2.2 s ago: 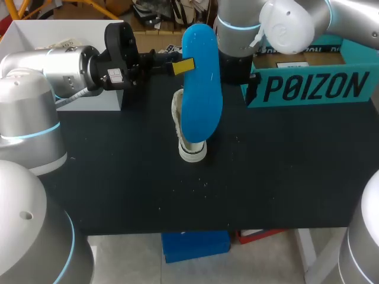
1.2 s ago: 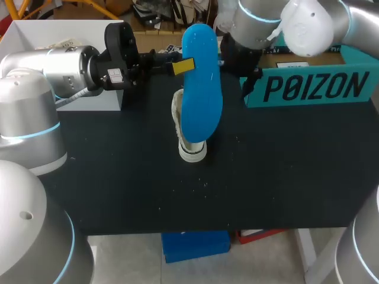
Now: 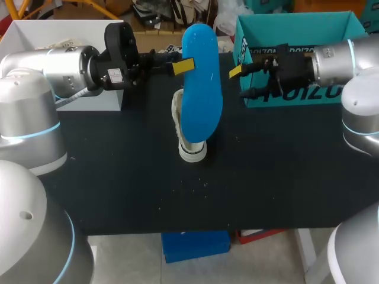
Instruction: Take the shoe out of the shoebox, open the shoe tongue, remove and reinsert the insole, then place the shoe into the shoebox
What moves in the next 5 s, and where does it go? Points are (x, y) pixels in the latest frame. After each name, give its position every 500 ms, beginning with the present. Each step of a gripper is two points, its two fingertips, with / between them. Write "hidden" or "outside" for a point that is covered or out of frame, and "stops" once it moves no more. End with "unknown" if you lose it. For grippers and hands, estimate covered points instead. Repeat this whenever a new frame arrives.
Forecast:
white and blue insole: (201, 85) (201, 85) (207, 102) (205, 99) (203, 119) (200, 139) (194, 154) (189, 154) (184, 140) (182, 117) (184, 107)
robot's left gripper: (194, 61)/(193, 62) (194, 61)/(193, 62) (203, 89)/(203, 90) (205, 93)/(205, 95) (199, 138)/(199, 141) (196, 151)/(195, 153) (193, 173)/(193, 174) (195, 179)/(194, 180) (184, 167)/(183, 168) (184, 139)/(183, 140) (186, 127)/(186, 128)
robot's right gripper: (229, 77)/(237, 94) (230, 69)/(235, 87) stops

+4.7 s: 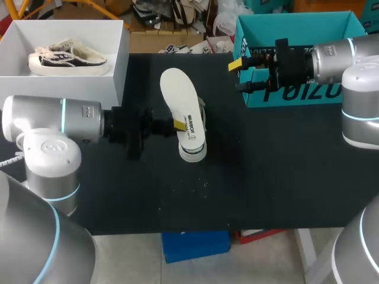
robot's left gripper: (185, 129)/(184, 130) (186, 127)/(186, 128) (186, 127)/(186, 128) (186, 127)/(186, 128) (186, 127)/(186, 128) (186, 127)/(185, 128) (168, 109)/(156, 120) (175, 99)/(149, 110) (184, 97)/(152, 107) (192, 111)/(158, 119) (202, 118)/(169, 124)
robot's right gripper: (228, 69)/(233, 87) (228, 74)/(233, 91) (215, 89)/(220, 103) (194, 92)/(200, 104) (186, 98)/(189, 104) (185, 106)/(185, 107) stops

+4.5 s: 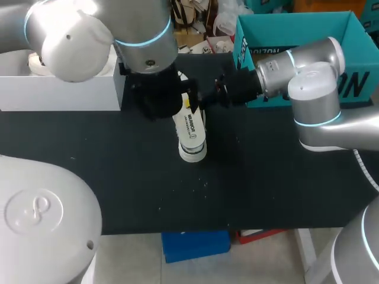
robot's left gripper: (192, 111)/(158, 119) (202, 118)/(169, 124) (204, 107)/(171, 113) (192, 90)/(160, 97) (183, 77)/(154, 87) (181, 71)/(151, 82) (186, 91)/(154, 101) (188, 119)/(155, 129) (190, 125)/(159, 134) (180, 130)/(152, 139) (177, 131)/(154, 144)

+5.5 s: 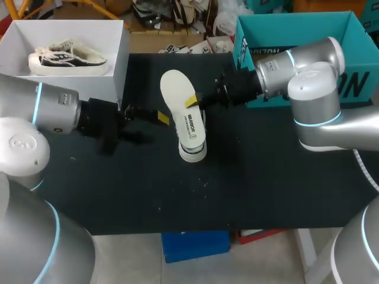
white and blue insole: (183, 108) (183, 108) (183, 108) (183, 108) (185, 111) (174, 129) (163, 145) (163, 152) (166, 159) (170, 164) (172, 163)
robot's left gripper: (168, 123)/(155, 139) (163, 118)/(162, 136) (175, 113)/(176, 121) (184, 114)/(185, 117) (186, 114)/(186, 115) (175, 133)/(175, 134) (161, 155)/(160, 156) (161, 155)/(160, 156) (165, 165)/(164, 166) (168, 168)/(167, 169) (170, 167)/(169, 168)
robot's right gripper: (184, 106)/(185, 106) (184, 106)/(185, 106) (184, 106)/(185, 106) (184, 106)/(185, 106) (185, 105)/(186, 106) (198, 83)/(208, 96) (212, 90)/(230, 105) (215, 93)/(235, 108) (226, 105)/(247, 120) (226, 111)/(249, 122) (225, 130)/(251, 123)

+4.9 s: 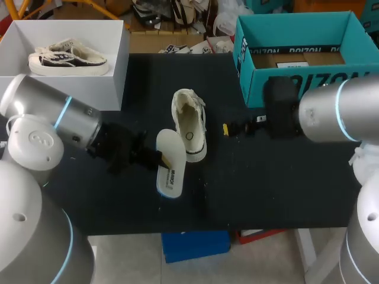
white and blue insole: (171, 163) (175, 162) (179, 160) (181, 151) (185, 148) (188, 143) (189, 133) (189, 132) (189, 132) (189, 129) (189, 125)
robot's left gripper: (170, 167)/(169, 168) (173, 166)/(172, 167) (179, 165)/(178, 166) (180, 155)/(179, 156) (184, 150)/(183, 151) (188, 146)/(186, 147) (189, 137)/(188, 138) (193, 130)/(184, 137) (192, 138)/(181, 147) (187, 141)/(186, 143) (188, 136)/(186, 137)
robot's right gripper: (225, 128)/(251, 125) (231, 140)/(259, 131) (242, 148)/(272, 138) stops

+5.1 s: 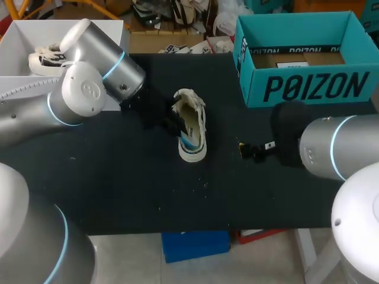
robot's left gripper: (188, 134)/(186, 136) (190, 130)/(187, 134) (195, 125)/(178, 136) (186, 141)/(185, 141) (188, 145)/(188, 145) (192, 124)/(192, 124) (165, 90)/(165, 90) (174, 85)/(174, 85) (188, 103)/(188, 103) (179, 104)/(179, 104) (165, 104)/(155, 117)

